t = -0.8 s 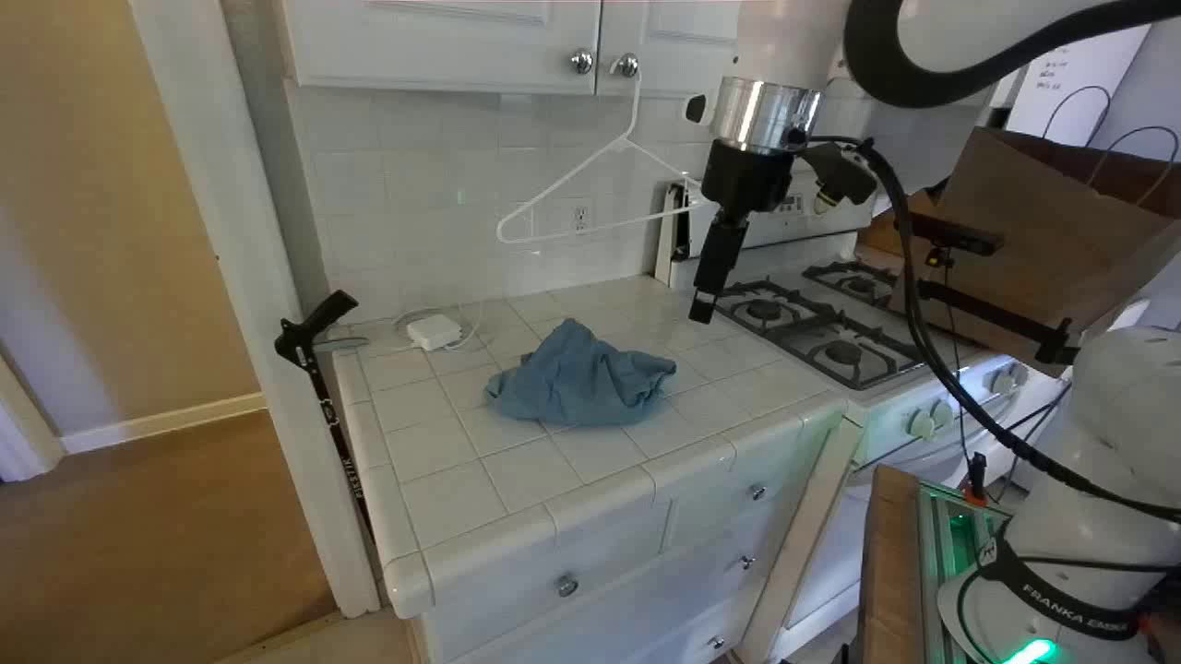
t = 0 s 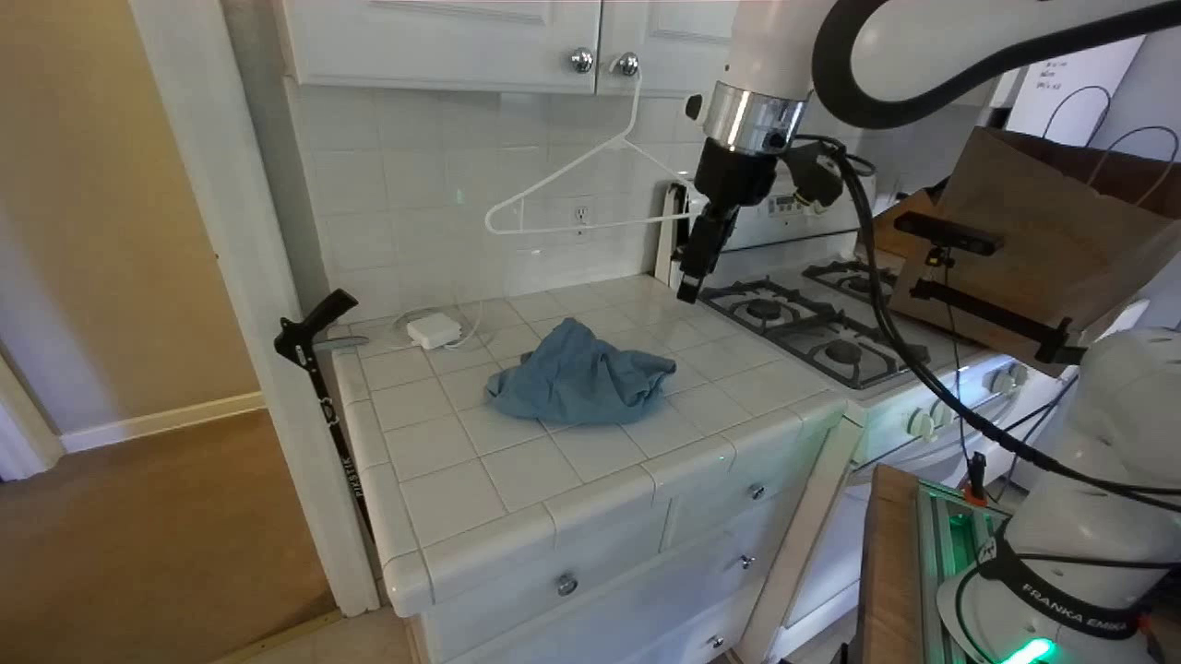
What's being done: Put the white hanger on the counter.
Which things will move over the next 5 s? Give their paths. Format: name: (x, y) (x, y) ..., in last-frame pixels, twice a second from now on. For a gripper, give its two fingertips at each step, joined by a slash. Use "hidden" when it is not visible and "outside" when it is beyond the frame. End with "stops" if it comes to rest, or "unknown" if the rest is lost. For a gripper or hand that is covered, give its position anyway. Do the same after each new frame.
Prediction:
white plastic hanger: (607, 179) (608, 178) (608, 178) (609, 177) (607, 176) (606, 176) (607, 177) (607, 177) (612, 178) (628, 174) (647, 166)
gripper: (704, 269)/(686, 297) (687, 224)/(656, 249) (682, 186)/(639, 204) (678, 145)/(630, 157) (663, 124)/(615, 134) (664, 122)/(615, 131) (658, 108)/(610, 113) (645, 110)/(621, 113) (631, 110)/(626, 111) (632, 104)/(627, 104) (665, 95)/(660, 95)

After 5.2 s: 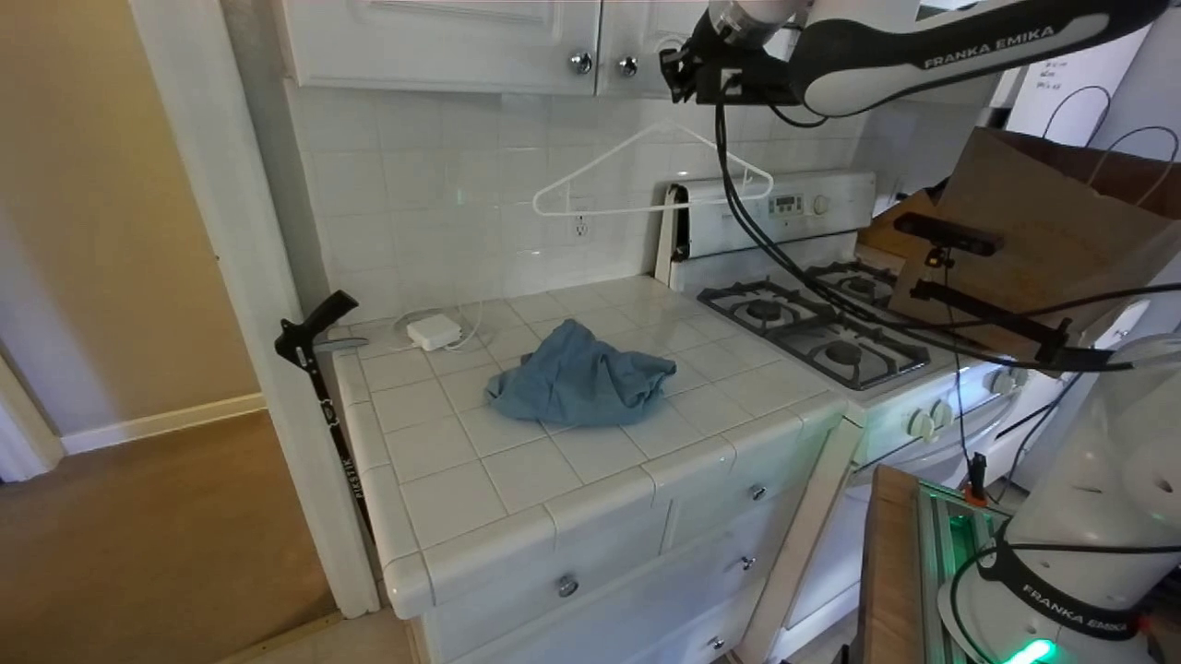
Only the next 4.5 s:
white plastic hanger: (655, 162) (680, 217) (704, 272) (727, 324) (731, 336) (734, 349) (733, 359) (721, 364) stops
gripper: (680, 95)/(675, 95) (697, 153)/(692, 154) (723, 224)/(719, 224) (733, 270)/(729, 270) (751, 290)/(747, 290) (740, 310)/(736, 310) (730, 324)/(726, 324) (718, 324)/(703, 324) (711, 289)/(675, 294) (727, 235)/(684, 245)

